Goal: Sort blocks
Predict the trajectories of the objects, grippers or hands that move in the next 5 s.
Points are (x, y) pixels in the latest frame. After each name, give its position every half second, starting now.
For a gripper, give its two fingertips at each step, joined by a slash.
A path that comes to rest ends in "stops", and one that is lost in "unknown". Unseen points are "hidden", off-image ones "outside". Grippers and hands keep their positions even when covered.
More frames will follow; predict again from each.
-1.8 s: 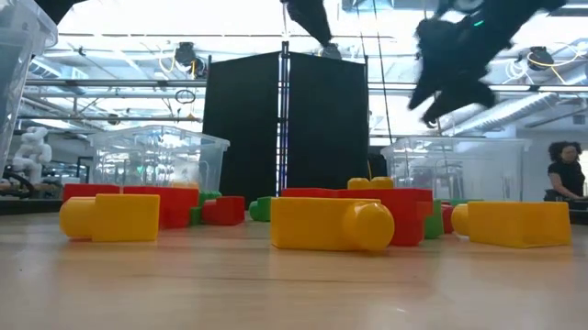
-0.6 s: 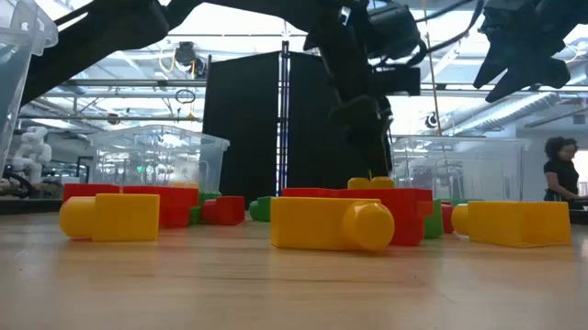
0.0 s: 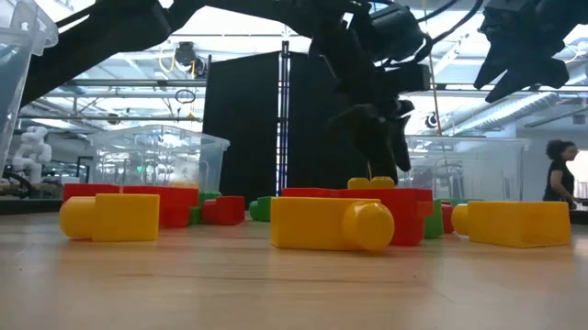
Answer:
long green block: hidden hidden hidden hidden hidden (410, 206) (409, 191) (405, 138) hidden hidden hidden
robot's left gripper: (406, 164)/(398, 169) (404, 199)/(395, 206) (404, 197)/(399, 205) (406, 180)/(404, 187) (399, 201)/(396, 207) (390, 214)/(389, 214) (387, 194)/(387, 194) (385, 124)/(385, 124) (377, 99)/(377, 99) (375, 116)/(375, 116) (379, 154)/(379, 154)
robot's right gripper: (476, 90)/(487, 102) (476, 90)/(487, 102) (476, 88)/(487, 101) (476, 89)/(486, 101) (477, 89)/(486, 101) (475, 88)/(485, 100) (474, 87)/(484, 100) (473, 86)/(483, 99) (473, 86)/(482, 99) (474, 100)/(484, 110) (473, 119)/(485, 126)

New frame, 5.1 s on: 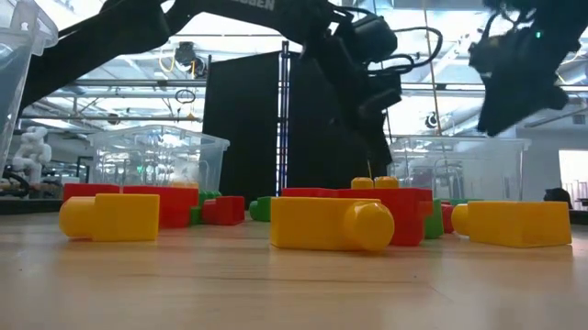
yellow two-stud block: (375, 197) (375, 197) (375, 197) (375, 197) (375, 197) (375, 197) (376, 197) (379, 196) (374, 115) (252, 51) (197, 81)
robot's left gripper: (382, 153)/(382, 153) (340, 132)/(340, 132) (317, 33)/(317, 33) (293, 18)/(293, 18) (319, 27)/(319, 27) (376, 98)/(372, 93) (387, 180)/(376, 182) (383, 208)/(382, 209) (375, 114)/(375, 114) (247, 54)/(249, 54) (178, 73)/(181, 74)
robot's right gripper: (480, 134)/(489, 138) (456, 173)/(456, 173) (423, 206)/(423, 206) (346, 180)/(346, 180) (397, 42)/(397, 42) (460, 3)/(460, 3) (472, 22)/(472, 22) (473, 21)/(473, 21) (471, 20)/(471, 20) (467, 17)/(467, 17) (466, 16)/(466, 16)

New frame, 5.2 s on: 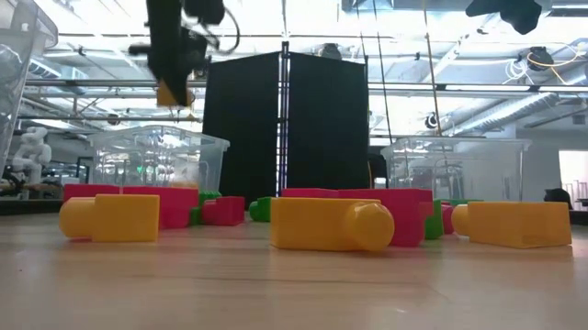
yellow two-stud block: (175, 93) (176, 143) (178, 192) (178, 192) (178, 192) hidden hidden hidden (178, 192) stops
red block: (161, 207) (161, 207) (161, 207) (161, 207) (161, 207) (161, 207) (165, 208) (171, 208) (213, 131) hidden hidden
robot's left gripper: (171, 101)/(174, 102) (172, 121)/(183, 124) (211, 92)/(223, 77) (215, 81)/(230, 65) (164, 127)/(193, 126) (142, 168)/(176, 174) (153, 199)/(184, 211) (172, 205)/(177, 207) (215, 133)/(218, 133) outside outside
robot's right gripper: (466, 16)/(466, 16) (463, 11)/(463, 11) (463, 11)/(463, 11) (464, 20)/(464, 20) (467, 23)/(467, 23) (469, 23)/(469, 24) (471, 25)/(471, 26) (474, 29)/(474, 30) stops

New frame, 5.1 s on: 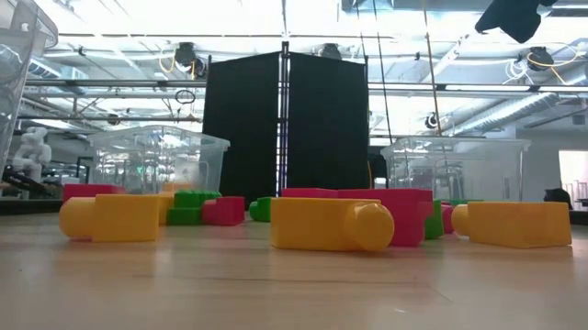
red block: (93, 208) (93, 208) (93, 208) (93, 208) (93, 208) (93, 208) (93, 208) (93, 208) (111, 207) (142, 205) (182, 125)
robot's left gripper: outside outside outside (171, 27)/(182, 18) (172, 117)/(191, 120) (116, 113)/(144, 122) (88, 139)/(118, 150) (82, 167)/(113, 179) (86, 198)/(117, 209) (123, 211)/(130, 213) (180, 141)/(187, 141)
robot's right gripper: (476, 31)/(476, 31) (475, 31)/(475, 32) (475, 31)/(475, 32) (476, 31)/(476, 32) (481, 37)/(481, 38) (487, 44)/(487, 45) stops

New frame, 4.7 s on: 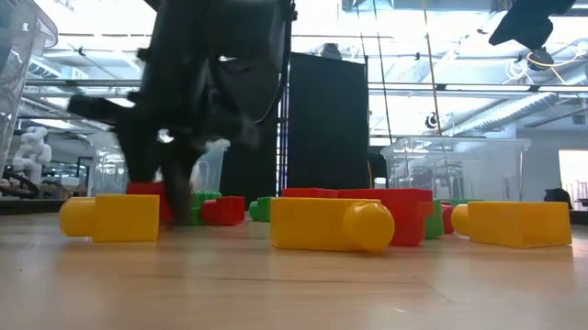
red block: (154, 204) (201, 72) hidden hidden hidden hidden hidden hidden hidden hidden hidden
robot's left gripper: (147, 201)/(154, 203) (192, 79)/(198, 77) outside outside outside (180, 45)/(179, 25) (171, 117)/(157, 100) (164, 132)/(156, 124) (151, 152)/(145, 147) (150, 186)/(143, 185) (113, 224)/(104, 225)

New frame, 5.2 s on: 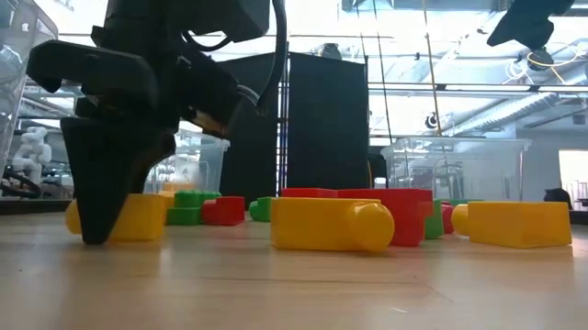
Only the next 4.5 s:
yellow one-stud block: (117, 217) (146, 214) (234, 108) (206, 76) (187, 97) (171, 166) (167, 183) stops
robot's left gripper: (129, 225)/(124, 226) (152, 217)/(151, 217) (233, 115)/(234, 113) (200, 68)/(203, 68) (180, 102)/(182, 103) (176, 105)/(191, 107) (224, 84)/(229, 73) (206, 134)/(209, 133) (190, 164)/(197, 166) (188, 169)/(198, 174)

